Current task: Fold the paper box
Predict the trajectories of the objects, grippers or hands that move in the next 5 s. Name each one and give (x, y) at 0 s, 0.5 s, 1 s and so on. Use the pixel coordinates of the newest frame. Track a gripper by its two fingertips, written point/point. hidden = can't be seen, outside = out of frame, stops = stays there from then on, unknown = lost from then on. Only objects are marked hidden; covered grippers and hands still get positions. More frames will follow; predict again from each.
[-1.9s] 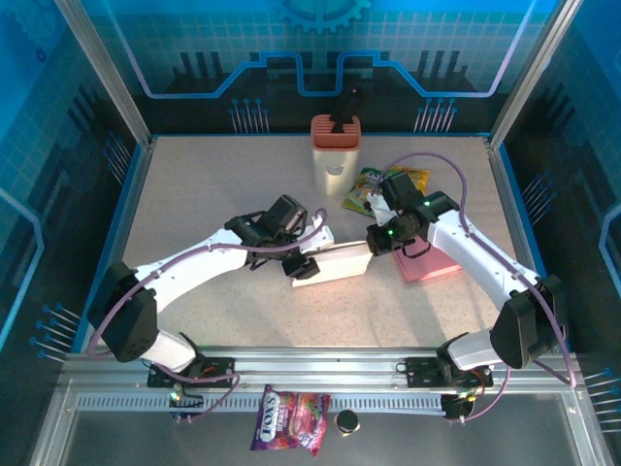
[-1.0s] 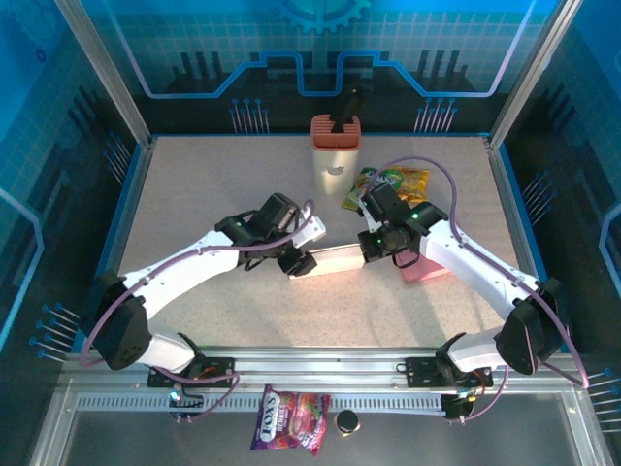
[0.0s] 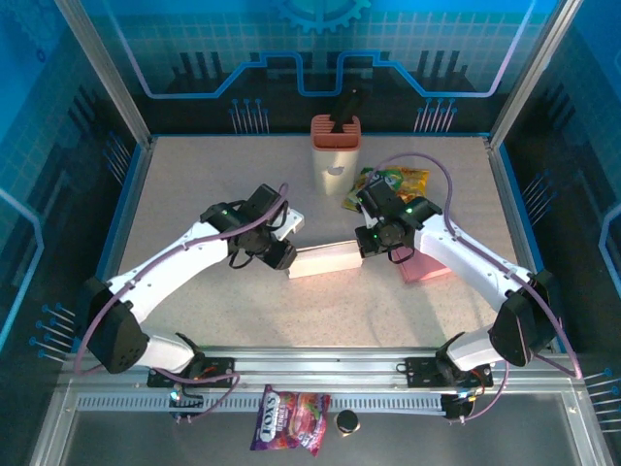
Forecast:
robot's left gripper: (281, 253)/(290, 259) (283, 256)/(286, 258) (285, 257)/(286, 257) (287, 258)/(287, 258) (287, 255)/(287, 255) (288, 257)/(288, 257) (289, 256)/(289, 256) (289, 248)/(290, 248) stops
robot's right gripper: (368, 245)/(368, 245) (367, 245)/(368, 245) (368, 246)/(368, 246) (368, 245)/(369, 245) (368, 244)/(368, 243) (367, 243)/(368, 243) (366, 240)/(367, 240) (367, 236)/(367, 236) (366, 236)/(367, 236) (360, 237)/(371, 238) (357, 232)/(373, 252)

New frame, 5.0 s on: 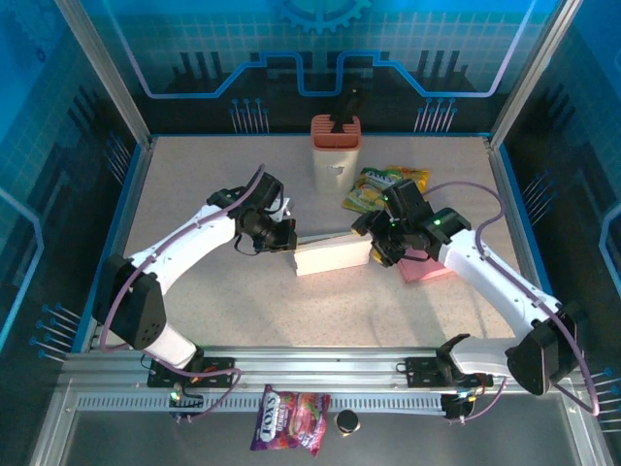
robot's right gripper: (357, 232)/(373, 252) (336, 220)/(347, 247) (324, 235)/(337, 262) (319, 235)/(329, 258) (321, 240)/(330, 260) (324, 243)/(328, 255) (324, 243)/(328, 254) (323, 228)/(336, 253) (363, 229)/(371, 249) (361, 234)/(366, 248) (361, 236)/(365, 248)

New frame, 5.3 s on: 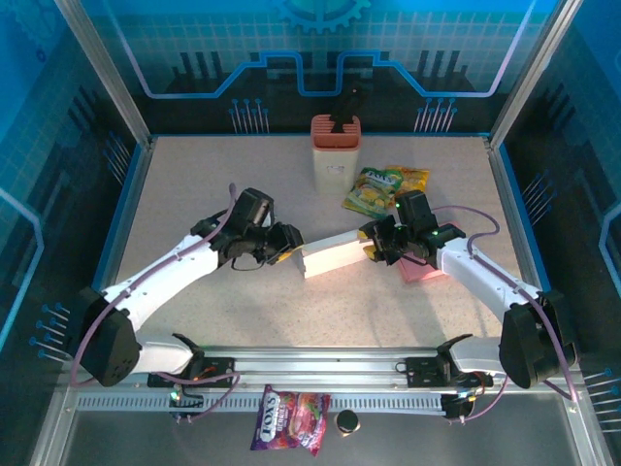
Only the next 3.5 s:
white paper box: (337, 252) (337, 252) (337, 253) (337, 260) (337, 274) (337, 281) stops
robot's left gripper: (291, 252)/(302, 245) (297, 260)/(303, 255) (296, 256)/(304, 250) (299, 261)/(304, 258) (281, 289)/(295, 284) (202, 236)/(231, 218) (185, 252)/(219, 247) (195, 223)/(227, 219)
robot's right gripper: (361, 236)/(365, 248) (361, 237)/(365, 249) (361, 237)/(365, 249) (364, 244)/(369, 257) (379, 272)/(396, 292) (419, 243)/(456, 248) (412, 237)/(446, 236) (409, 223)/(442, 222)

